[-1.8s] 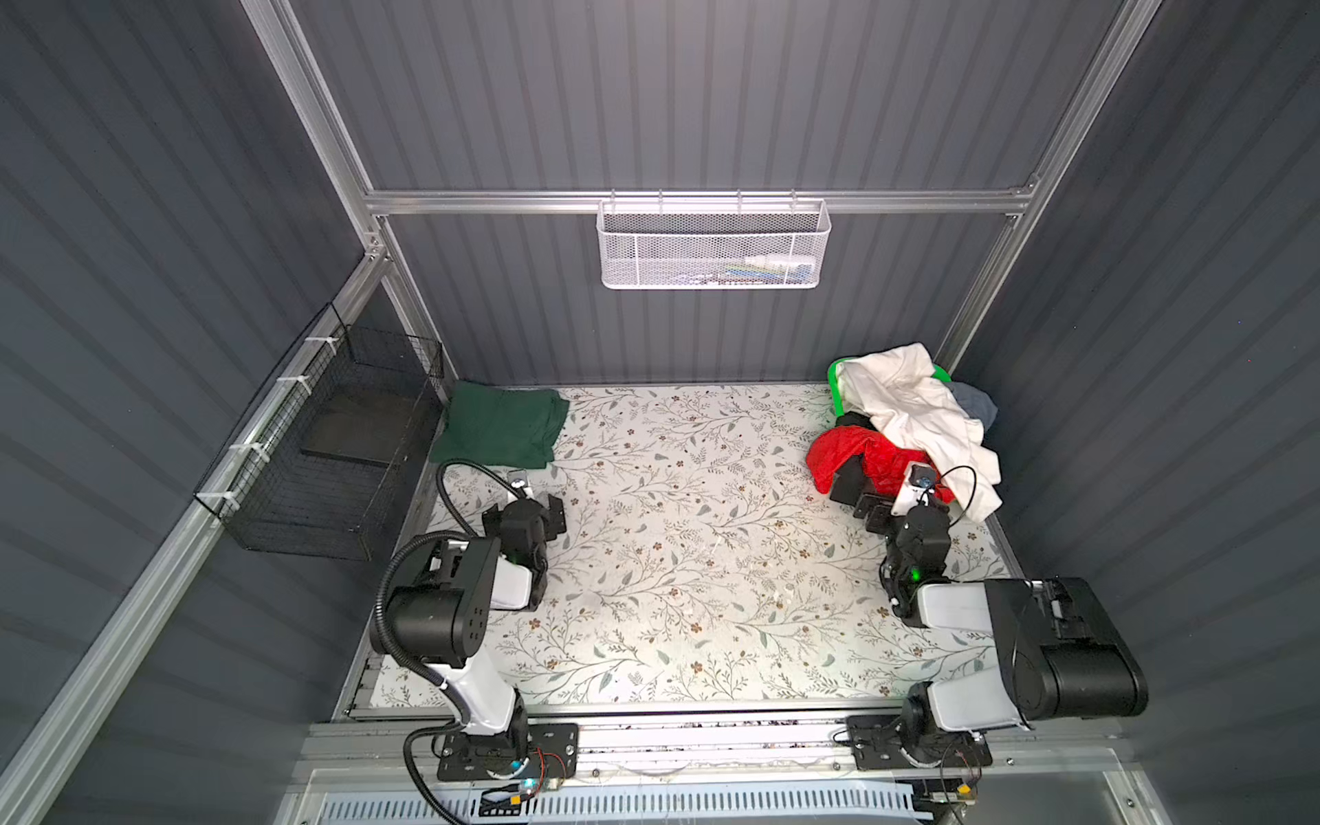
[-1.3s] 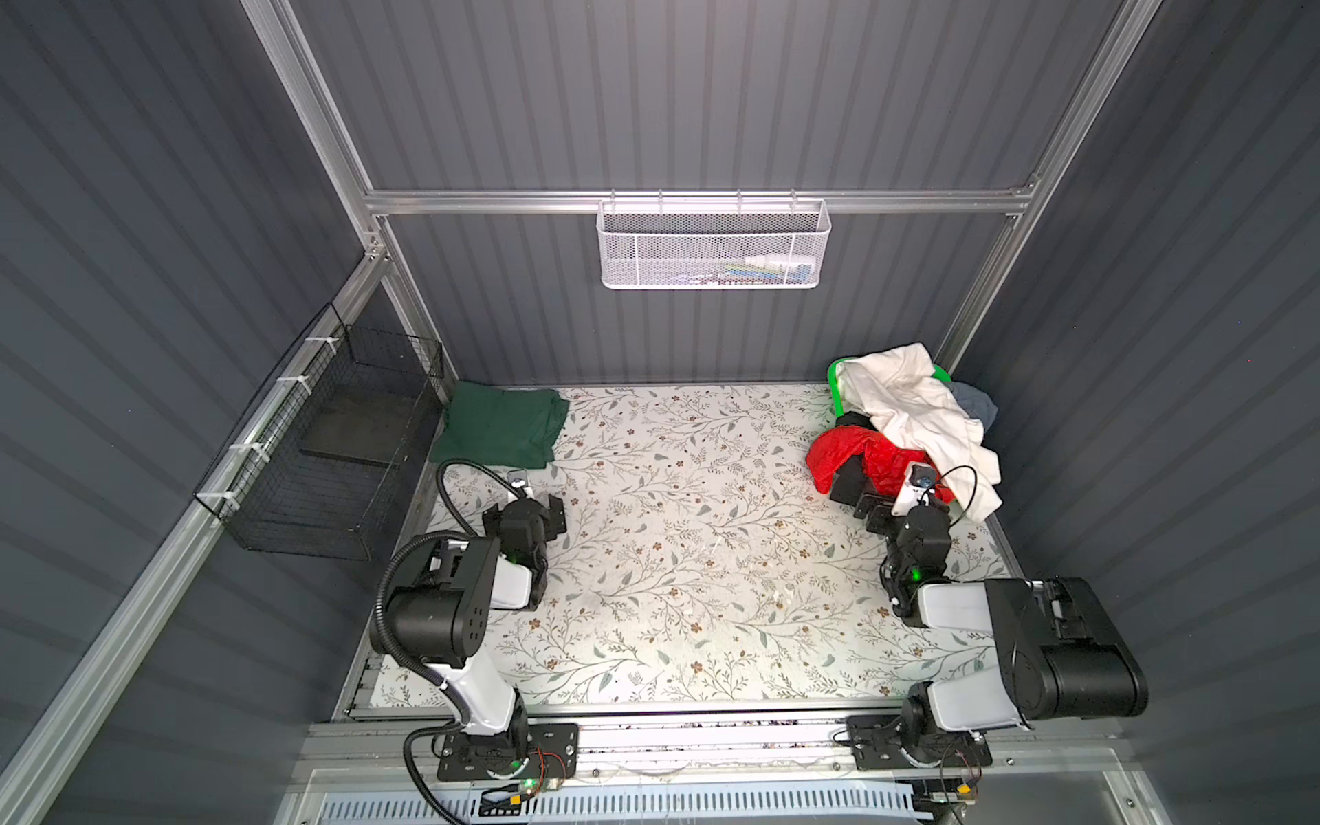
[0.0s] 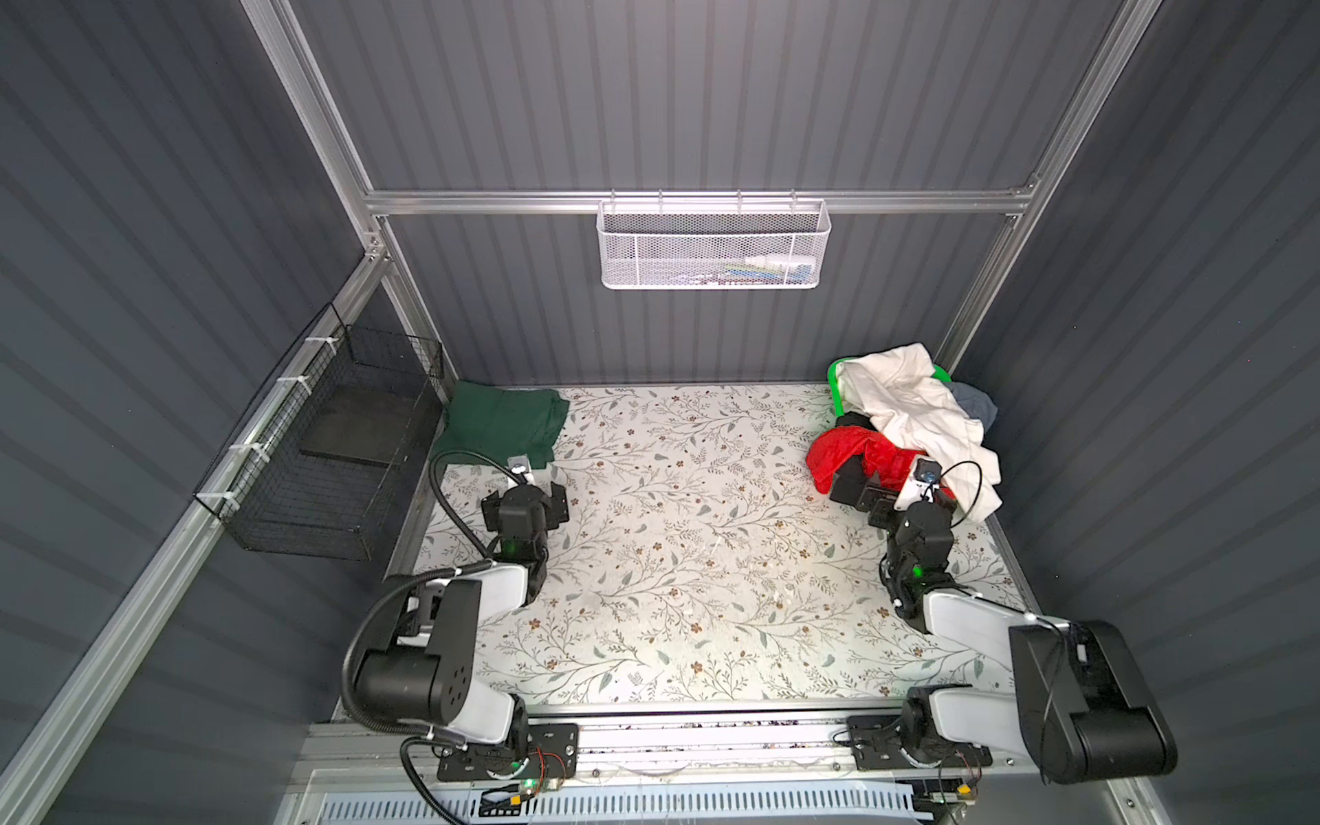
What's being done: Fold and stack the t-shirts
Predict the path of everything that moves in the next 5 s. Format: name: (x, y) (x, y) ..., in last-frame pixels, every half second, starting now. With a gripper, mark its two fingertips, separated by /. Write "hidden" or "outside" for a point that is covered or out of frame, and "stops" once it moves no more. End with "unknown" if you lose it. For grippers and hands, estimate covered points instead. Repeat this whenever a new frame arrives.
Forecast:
white printed t-shirt: (918, 419) (918, 419) (918, 419) (918, 419) (911, 423) (883, 440) (843, 456) (810, 468) (797, 470) stops
red and black t-shirt: (877, 466) (877, 466) (877, 466) (877, 466) (877, 466) (877, 466) hidden hidden (926, 462) stops
robot's left gripper: (502, 492)/(552, 485) (540, 448)/(591, 439) (624, 470)/(670, 468) (643, 476)/(688, 476) (642, 476)/(688, 476) (643, 475)/(688, 475) (617, 466)/(666, 464) (563, 485)/(617, 474) (575, 494)/(627, 485) (617, 526)/(664, 522) (639, 503)/(675, 506)
robot's right gripper: (877, 471)/(931, 482) (901, 397)/(956, 417) (890, 404)/(937, 416) (888, 417)/(899, 419) (910, 397)/(910, 397) (885, 371)/(885, 371) (780, 410)/(780, 410) (670, 410)/(670, 410) (701, 396)/(741, 400) (820, 486)/(867, 500) (842, 534)/(889, 553)

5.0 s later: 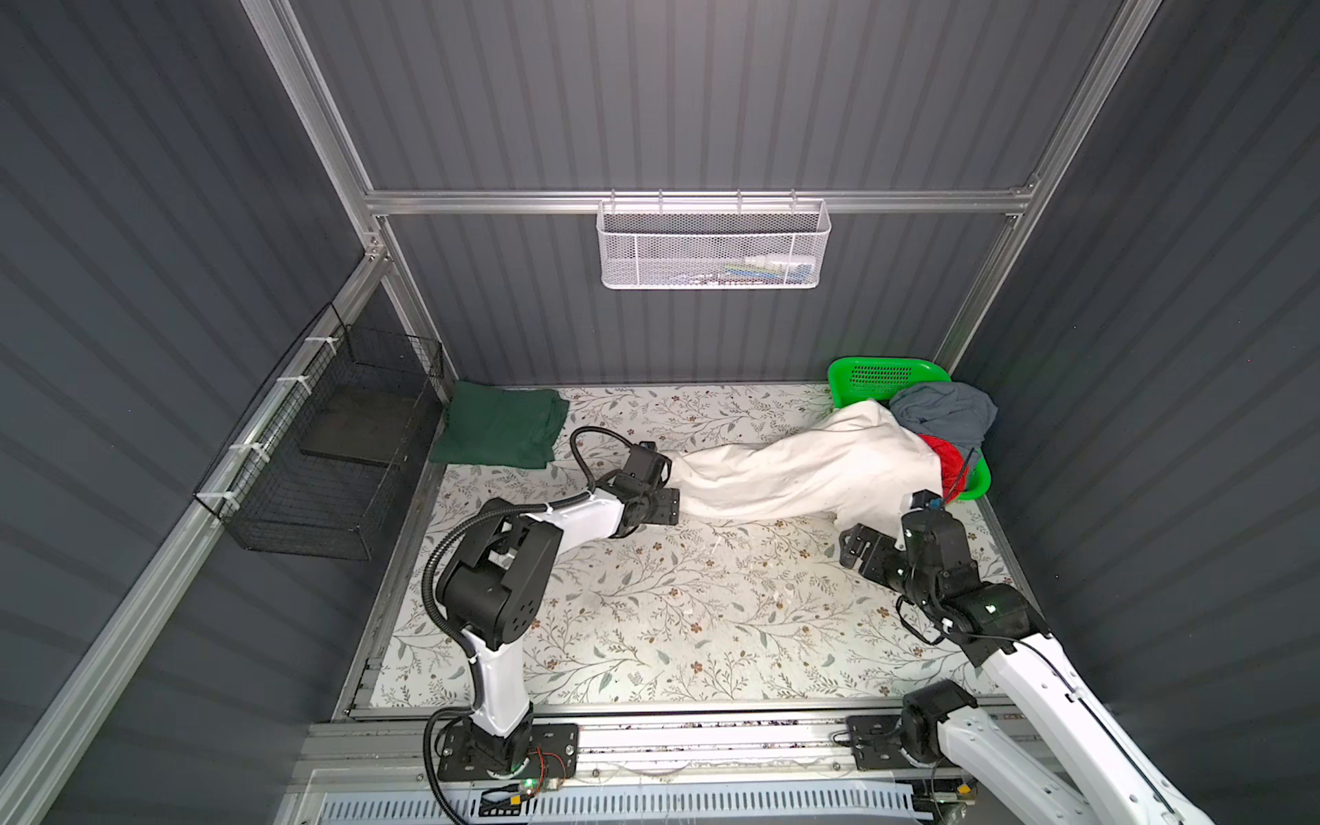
white printed t-shirt: (798, 470) (797, 469) (793, 468) (777, 468) (763, 468) (756, 467) (738, 450) (721, 427) (707, 458) (705, 533) (701, 555)
red and black t-shirt: (926, 462) (926, 462) (925, 462) (921, 461) (918, 460) (917, 457) (895, 462) stops
robot's left gripper: (639, 503)/(675, 506) (657, 505)/(657, 505) (633, 445)/(634, 445) (604, 444)/(606, 444) (596, 443)/(597, 443) (591, 442)/(593, 442) (584, 435)/(585, 434) (595, 358)/(597, 358) (556, 440)/(558, 440) (552, 412)/(553, 412) (589, 467)/(591, 467)
robot's right gripper: (842, 534)/(889, 553) (845, 536)/(893, 557) (854, 526)/(905, 548) (835, 540)/(884, 560) (834, 530)/(880, 545) (829, 512)/(844, 515) (834, 445)/(834, 445) (830, 346)/(830, 346) (831, 447)/(831, 447) (844, 373)/(844, 373) (787, 407)/(787, 407)

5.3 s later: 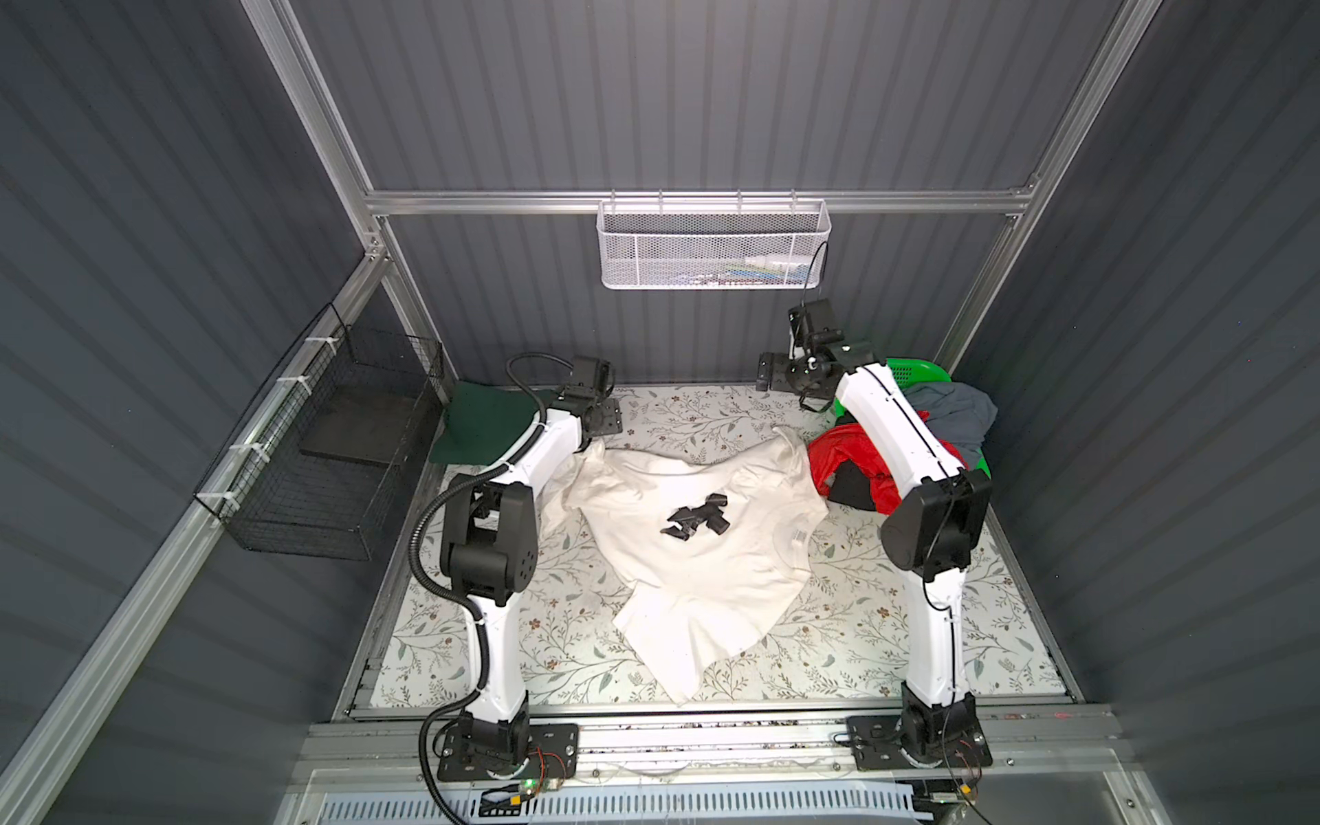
white printed t-shirt: (695, 547) (695, 547) (695, 547) (702, 548) (726, 553) (747, 557) (747, 557) (745, 558) (733, 563) (715, 567) (714, 567)
robot's left gripper: (578, 422)/(612, 417) (546, 448)/(596, 440) (546, 456)/(597, 445) (547, 456)/(598, 446) (548, 486)/(597, 477) (568, 573)/(615, 564) (577, 589)/(598, 585) (565, 572)/(565, 572) (497, 573)/(498, 572) (504, 549)/(552, 524) (594, 567)/(629, 557)
robot's right gripper: (758, 377)/(802, 381) (769, 488)/(816, 497) (764, 582)/(796, 591) (794, 575)/(794, 575) (837, 563)/(859, 573) (818, 531)/(851, 547) (774, 550)/(805, 561) (772, 562)/(802, 573) (774, 563)/(805, 571) (766, 556)/(802, 565) (772, 545)/(808, 557)

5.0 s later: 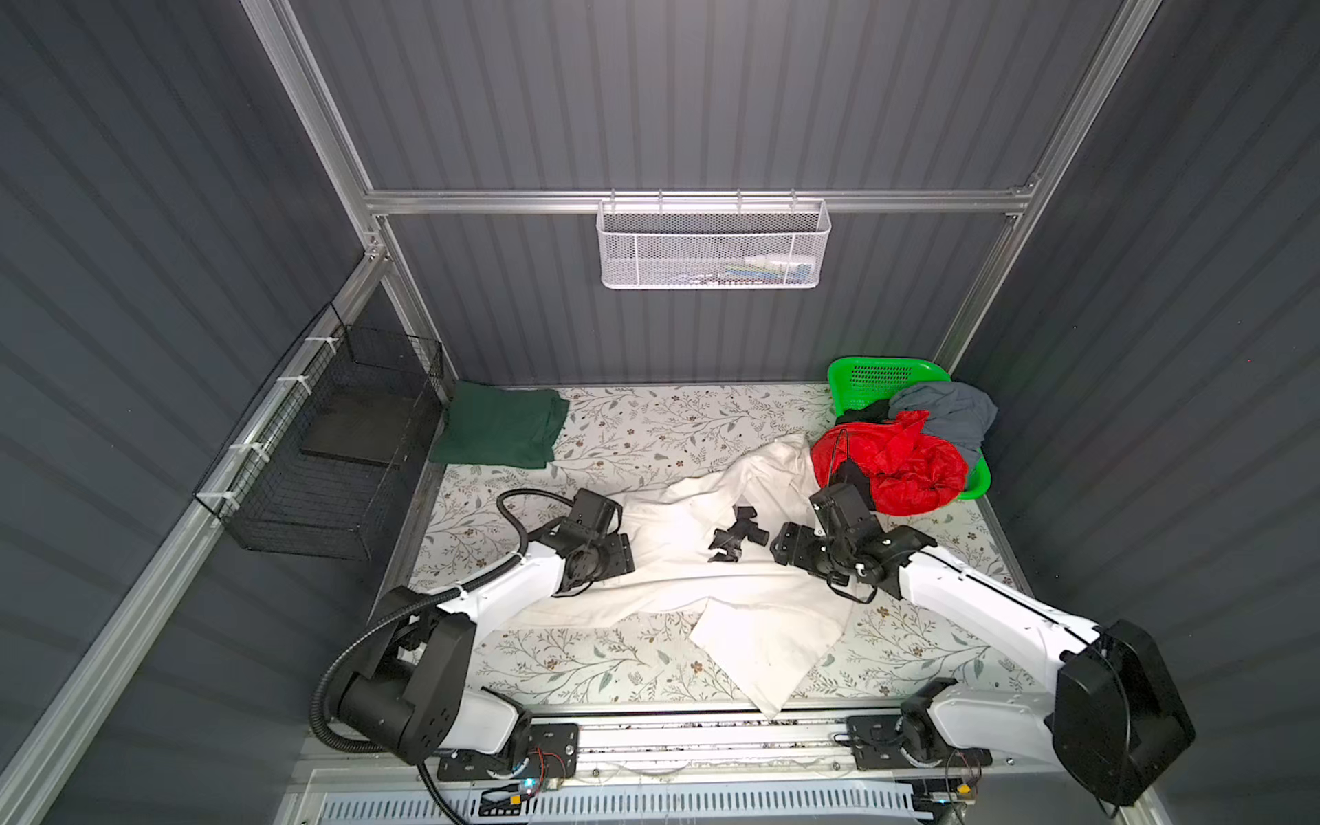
white printed t-shirt: (714, 567) (714, 567) (712, 567) (697, 563) (686, 554) (678, 547) (670, 540) stops
robot's left gripper: (594, 567)/(629, 557) (605, 570)/(612, 568) (601, 555)/(601, 555) (583, 477)/(584, 477) (578, 436)/(578, 435) (564, 396)/(564, 396) (553, 402)/(553, 401) stops
robot's right gripper: (772, 545)/(808, 557) (775, 552)/(811, 565) (775, 551)/(810, 564) (772, 539)/(810, 550) (766, 503)/(803, 512) (762, 462)/(796, 470) (762, 453)/(783, 457) (773, 434)/(774, 434) (786, 393)/(786, 393) (793, 381)/(793, 381) (792, 423)/(792, 423)

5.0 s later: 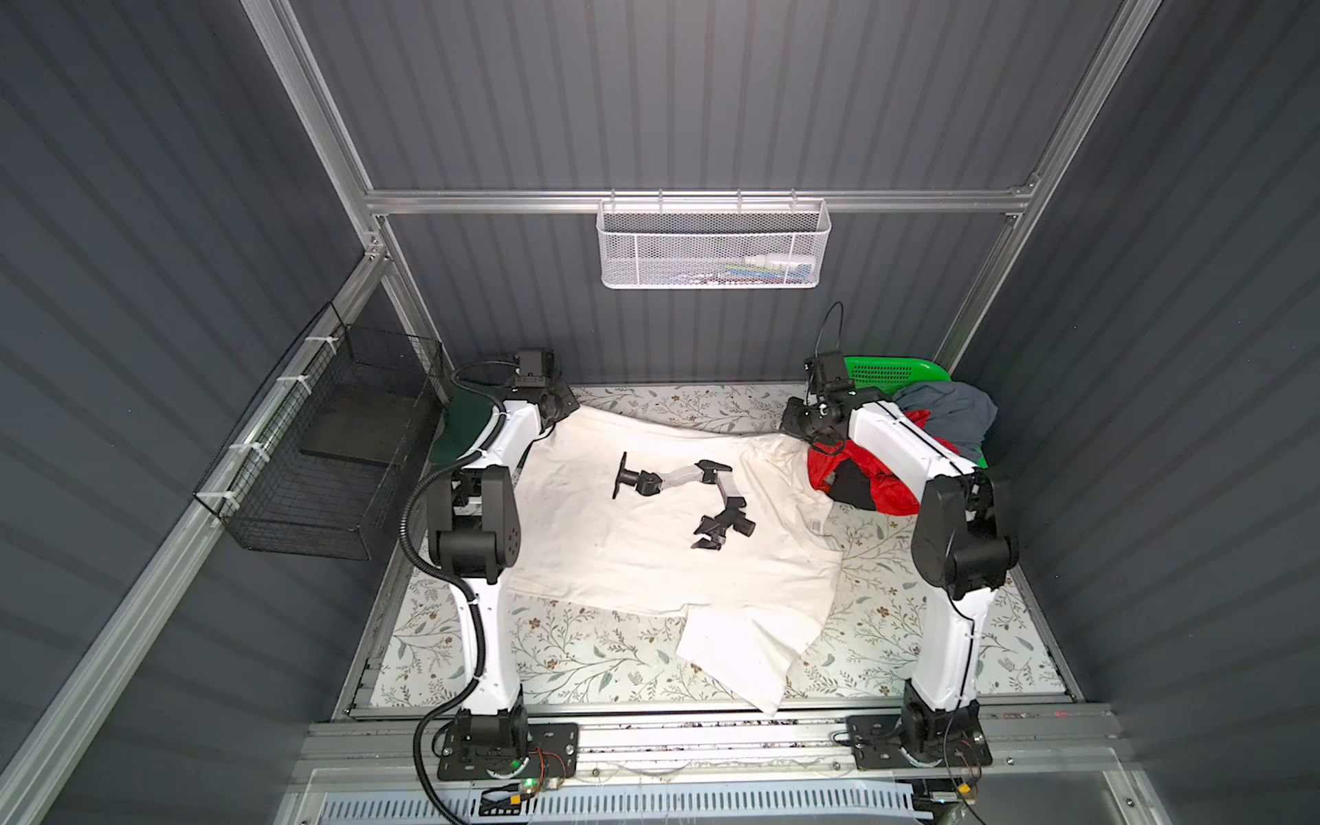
robot's left gripper: (558, 405)/(558, 405) (557, 402)/(558, 402) (558, 408)/(558, 408) (553, 426)/(553, 425) (550, 418)/(550, 418) (538, 453)/(554, 443) (531, 454)/(553, 440) (546, 442)/(562, 435) (544, 445)/(551, 442) (537, 442)/(538, 441) (519, 456)/(542, 446)
robot's right gripper: (791, 425)/(791, 425) (777, 441)/(777, 441) (773, 473)/(773, 473) (760, 517)/(760, 517) (750, 525)/(750, 525) (750, 534)/(751, 534) (750, 535)/(750, 535) (758, 542)/(758, 542) (758, 541)/(758, 541) (765, 539)/(765, 539) (776, 507)/(799, 517)

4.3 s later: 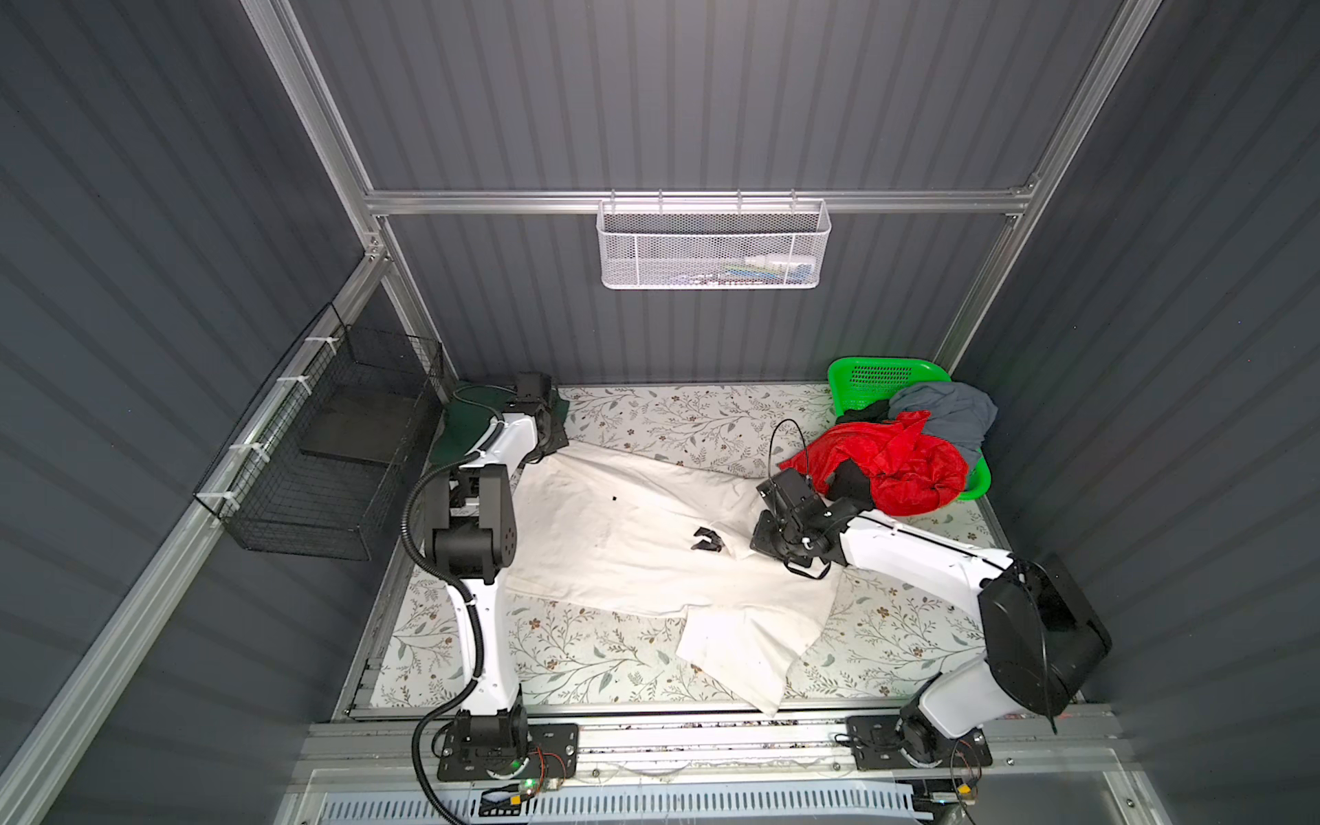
robot's left gripper: (543, 445)/(543, 445) (521, 450)/(544, 442) (535, 437)/(561, 425) (576, 466)/(601, 457) (575, 466)/(601, 458) (573, 466)/(598, 458) (571, 466)/(596, 458) (542, 473)/(566, 461) (520, 484)/(545, 469) (517, 486)/(544, 469) (545, 480)/(588, 463)
robot's right gripper: (763, 540)/(763, 540) (756, 532)/(781, 541) (782, 482)/(804, 490) (783, 480)/(795, 484) (774, 476)/(790, 484) (769, 472)/(787, 482) (775, 482)/(777, 484) (792, 460)/(792, 460) (787, 449)/(788, 449) (794, 484)/(796, 485) (788, 475)/(817, 489)

